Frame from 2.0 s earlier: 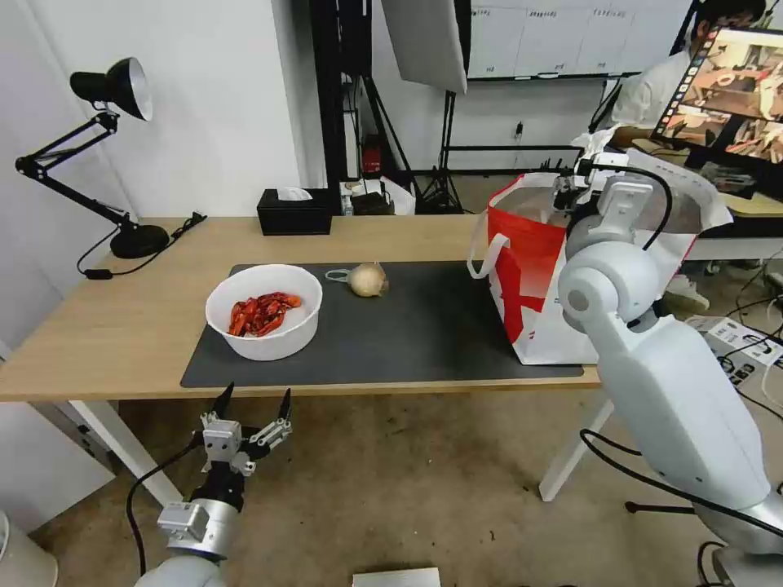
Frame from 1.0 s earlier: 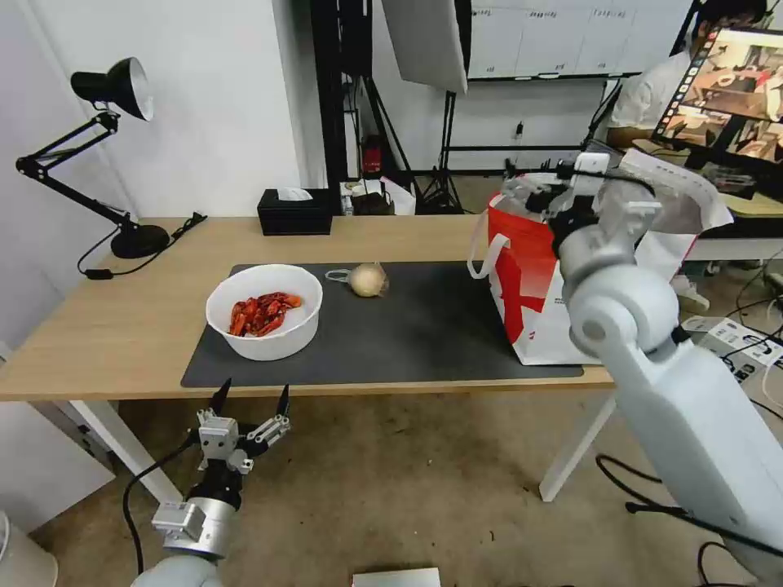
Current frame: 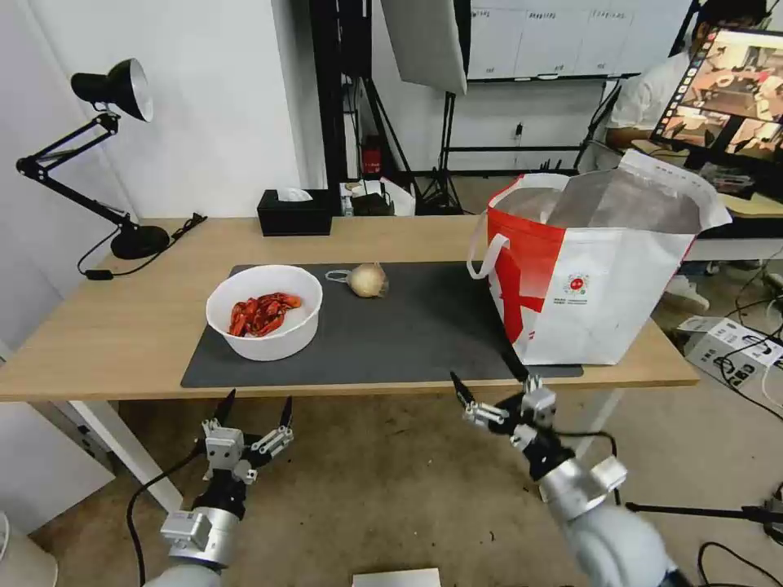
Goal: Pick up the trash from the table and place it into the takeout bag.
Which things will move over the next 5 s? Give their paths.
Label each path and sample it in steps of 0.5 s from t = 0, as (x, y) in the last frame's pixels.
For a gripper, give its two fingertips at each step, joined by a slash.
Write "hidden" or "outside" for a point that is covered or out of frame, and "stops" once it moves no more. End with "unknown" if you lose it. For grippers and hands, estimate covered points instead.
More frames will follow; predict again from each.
beige round item with white loop: (367, 280) (367, 280) (367, 280) (367, 280) (367, 280) (367, 280) (367, 280) (367, 280) (367, 279) (365, 276) (387, 246)
robot's left gripper: (233, 393)/(291, 398) (230, 399)/(289, 404) (230, 400)/(289, 405) (228, 397)/(287, 402) (223, 395)/(282, 401) (213, 398)/(273, 403) (213, 403)/(273, 406) (208, 400)/(268, 403) stops
robot's right gripper: (501, 353)/(453, 373) (503, 385)/(453, 398) (500, 388)/(449, 401) (484, 365)/(433, 380) (433, 307)/(383, 324) (420, 258)/(373, 265) (399, 253)/(356, 260) (394, 268)/(354, 278) (389, 276)/(352, 285) (372, 277)/(359, 281) (383, 252)/(379, 253)

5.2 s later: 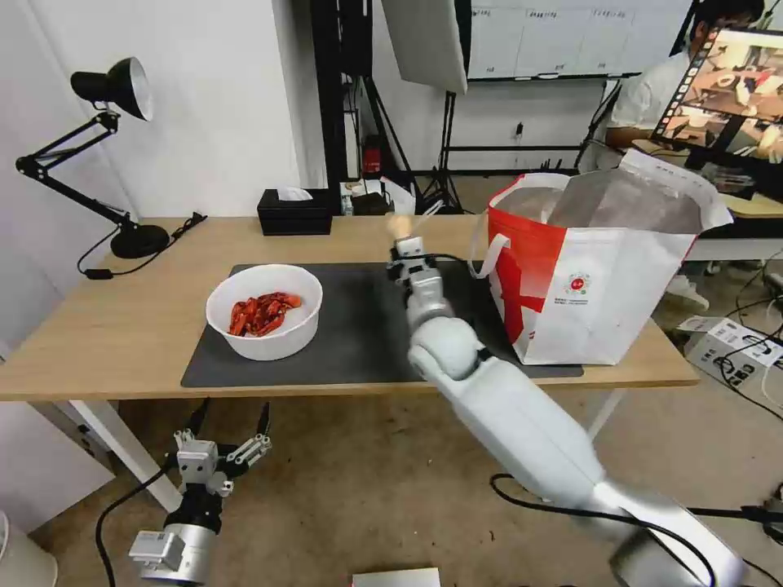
beige round item with white loop: (400, 229) (492, 152) (572, 155) (582, 178) (576, 190) hidden hidden hidden hidden hidden hidden
robot's left gripper: (207, 402)/(269, 405) (213, 402)/(275, 406) (218, 402)/(279, 407) (221, 402)/(282, 408) (221, 401)/(282, 407) (222, 399)/(283, 405) (222, 396)/(284, 402) (225, 394)/(287, 399) stops
robot's right gripper: (401, 235)/(397, 236) (493, 156)/(488, 156) (589, 159)/(584, 159) (597, 187)/(567, 186) (614, 189)/(550, 187) (614, 190)/(548, 187) (603, 181)/(538, 176) (550, 212)/(488, 221) (546, 309)/(487, 319) (532, 390)/(476, 397) (533, 410)/(476, 415)

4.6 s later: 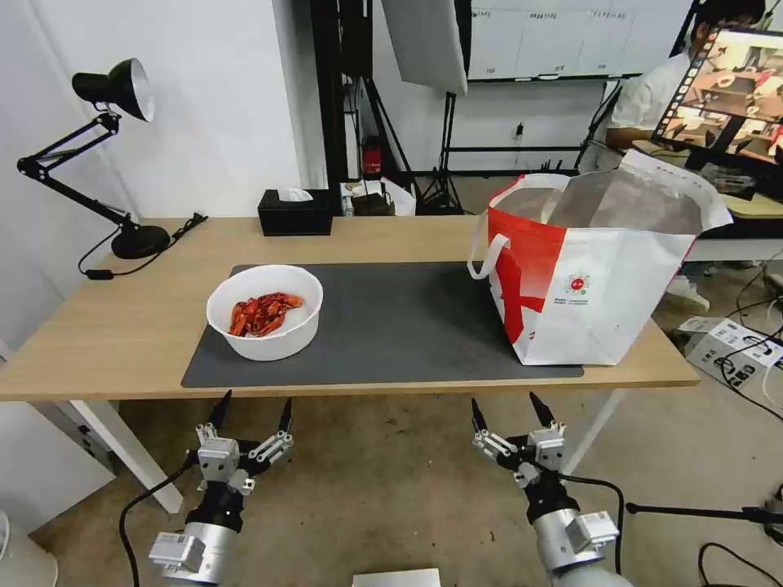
robot's left gripper: (229, 395)/(291, 401) (229, 395)/(291, 401) (231, 397)/(292, 403) (221, 383)/(282, 389) (195, 304)/(255, 314) (187, 290)/(238, 298) (164, 315)/(212, 310) (182, 317)/(223, 300) (198, 318)/(238, 302) (211, 318)/(235, 308) (225, 317)/(226, 316)
robot's right gripper: (531, 395)/(474, 402) (532, 412)/(475, 416) (531, 394)/(475, 401) stops

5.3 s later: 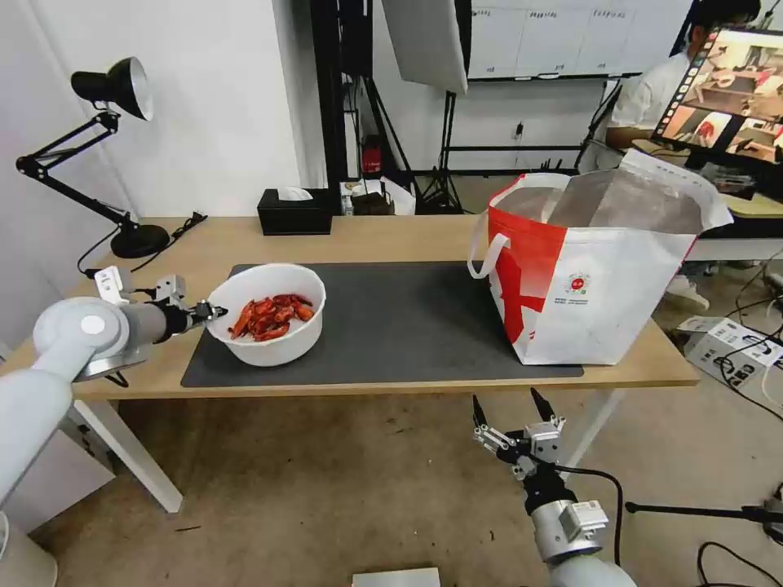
white bowl of crayfish shells: (267, 314) (306, 279) (350, 250) (398, 215) (484, 155) (553, 146) (596, 164) (593, 168) (582, 160) (596, 180) (589, 204)
robot's left gripper: (226, 309)/(226, 309) (259, 264)/(259, 264) (297, 237)/(297, 237) (346, 195)/(347, 195) (436, 129)/(436, 129) (496, 116)/(496, 116) (535, 148)/(536, 148) (533, 147)/(533, 147) (516, 130)/(516, 130) (536, 154)/(537, 154) (537, 176)/(538, 176)

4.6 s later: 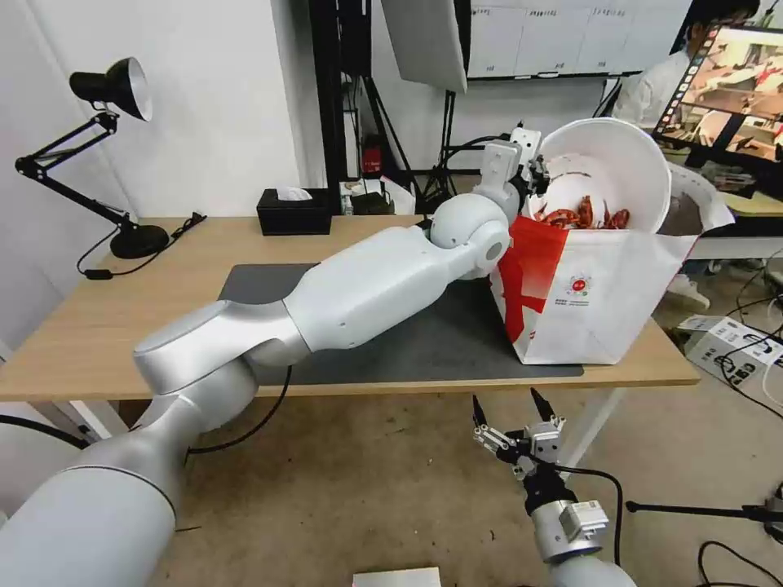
white bowl of crayfish shells: (599, 183) (587, 209) (575, 230) (567, 238) (559, 245) (554, 249) stops
robot's left gripper: (541, 156)/(541, 156) (535, 182)/(535, 182) (534, 196)/(547, 201) (520, 187)/(564, 201) (463, 165)/(518, 179) (359, 199)/(410, 209) (270, 247)/(323, 254) (213, 292)/(272, 295) (174, 343)/(238, 340) (146, 381)/(215, 372) (157, 408)/(223, 402)

